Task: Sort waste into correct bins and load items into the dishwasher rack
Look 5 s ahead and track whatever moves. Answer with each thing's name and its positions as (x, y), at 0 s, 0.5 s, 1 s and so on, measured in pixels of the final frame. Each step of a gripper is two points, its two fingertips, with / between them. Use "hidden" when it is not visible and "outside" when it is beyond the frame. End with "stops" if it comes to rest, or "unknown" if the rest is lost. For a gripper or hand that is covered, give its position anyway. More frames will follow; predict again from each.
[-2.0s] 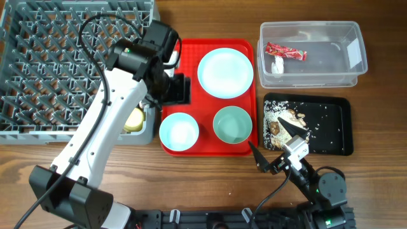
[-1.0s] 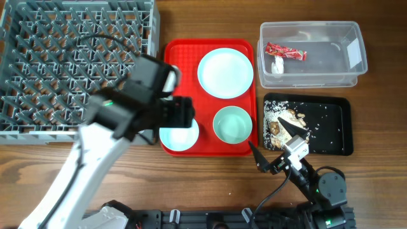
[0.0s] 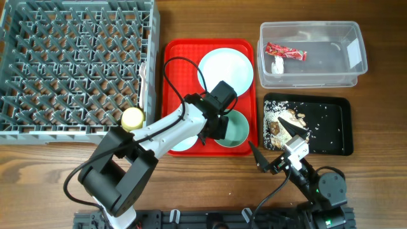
pale green bowl: (231, 128) (226, 115) (222, 102) (149, 55) (107, 33) (118, 31) (110, 33) (110, 30) (112, 29) (113, 30) (115, 35)
robot's left gripper: (211, 131)/(218, 132) (209, 126)/(210, 126) (201, 101)/(201, 101) (117, 48)/(117, 48) (97, 36)/(97, 36) (108, 34)/(108, 34) (99, 34)/(99, 34) (121, 34)/(128, 36) (107, 35)/(126, 35) (84, 42)/(101, 29) (102, 46)/(109, 40)

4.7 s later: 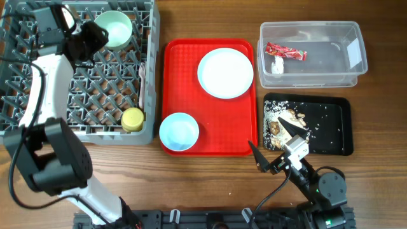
pale green bowl: (113, 30) (117, 39) (120, 47) (124, 56) (127, 62) stops
light blue bowl: (179, 132) (179, 132) (179, 132) (179, 132) (179, 132) (179, 132) (179, 132) (179, 132) (178, 115) (157, 100) (121, 88)
robot's left gripper: (96, 43)/(107, 33) (107, 46)/(107, 46) (92, 38)/(92, 38) (129, 68)/(147, 65) (177, 115)/(193, 115) (166, 129)/(180, 128) (187, 132)/(198, 134) (191, 138)/(200, 139) (198, 137)/(198, 137) (159, 96)/(159, 96) (119, 82)/(119, 82)

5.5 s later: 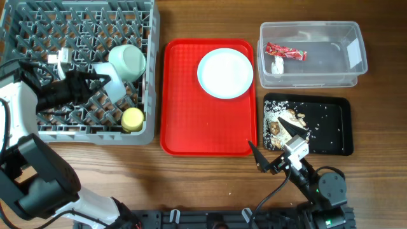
light blue bowl: (111, 82) (113, 84) (115, 84) (117, 83) (107, 92) (104, 94) (103, 102) (102, 110) stops
light blue plate: (225, 73) (225, 73) (225, 73) (225, 73) (225, 73) (225, 73) (225, 73) (225, 73) (225, 73) (214, 70) (158, 53)
robot's left gripper: (110, 78)/(110, 78) (112, 79)/(112, 79) (117, 78)/(117, 78) (117, 79)/(117, 79) (99, 91)/(98, 86) (95, 101)/(90, 82) (65, 92)/(77, 74) (153, 68)/(182, 72) (183, 74)/(208, 72) (198, 79)/(199, 78) (165, 70)/(165, 70)

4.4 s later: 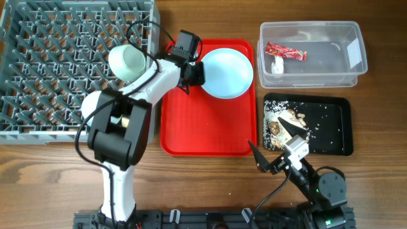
light blue plate: (225, 73) (169, 57) (113, 40) (63, 33) (61, 34) (69, 37) (70, 38) (69, 41) (67, 42) (78, 43) (79, 39)
robot's left gripper: (194, 79)/(202, 78) (180, 79)/(180, 79) (86, 47)/(86, 47) (34, 42)/(34, 42) (25, 27)/(25, 27) (44, 40)/(44, 40) (39, 39)/(39, 39) (34, 34)/(34, 34) (40, 37)/(40, 37) (40, 27)/(64, 31) (61, 57)/(107, 54)

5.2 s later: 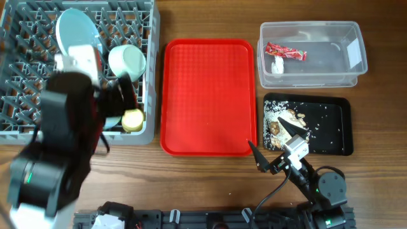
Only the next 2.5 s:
robot's left gripper: (81, 81)/(126, 77) (97, 121)/(140, 122) (99, 103)/(138, 106) (120, 122)/(152, 126) stops

